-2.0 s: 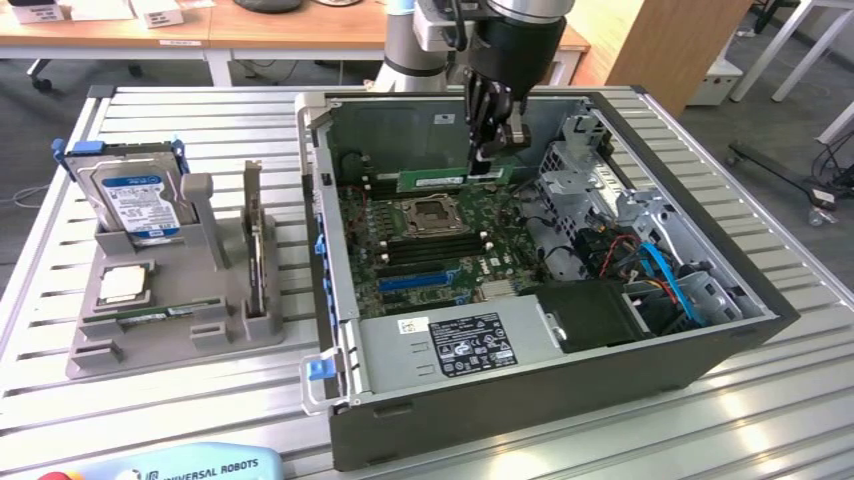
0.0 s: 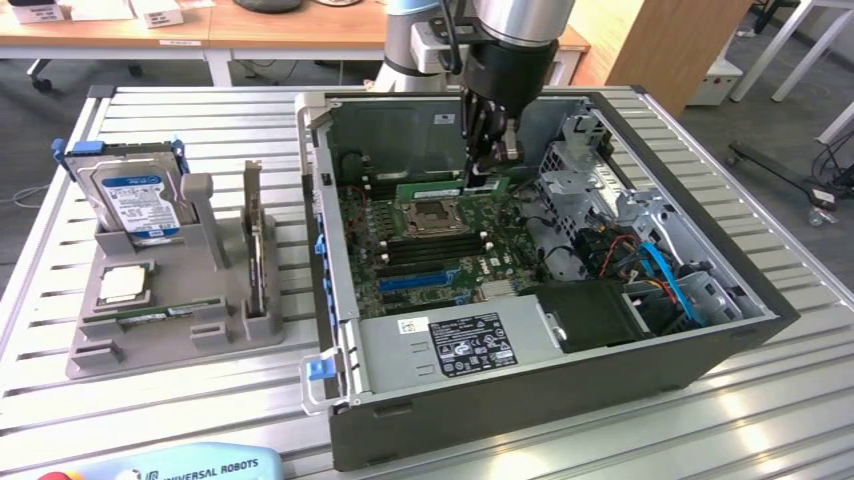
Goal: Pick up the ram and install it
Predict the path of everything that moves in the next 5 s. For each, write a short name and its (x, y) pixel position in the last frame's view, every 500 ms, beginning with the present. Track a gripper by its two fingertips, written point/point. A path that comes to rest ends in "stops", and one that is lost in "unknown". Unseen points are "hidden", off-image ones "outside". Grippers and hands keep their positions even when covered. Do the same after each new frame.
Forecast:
green RAM stick: (452, 189) (452, 192) (451, 195) (451, 198) (451, 202) (451, 204) (450, 206) (449, 208) stops
gripper: (473, 181)/(473, 182) (472, 184)/(472, 185) (471, 188)/(471, 189) (470, 191)/(471, 192) (469, 193)/(470, 194) (469, 196)/(469, 197) (468, 199)/(468, 200) (467, 201)/(467, 202) (466, 204)/(467, 205) stops

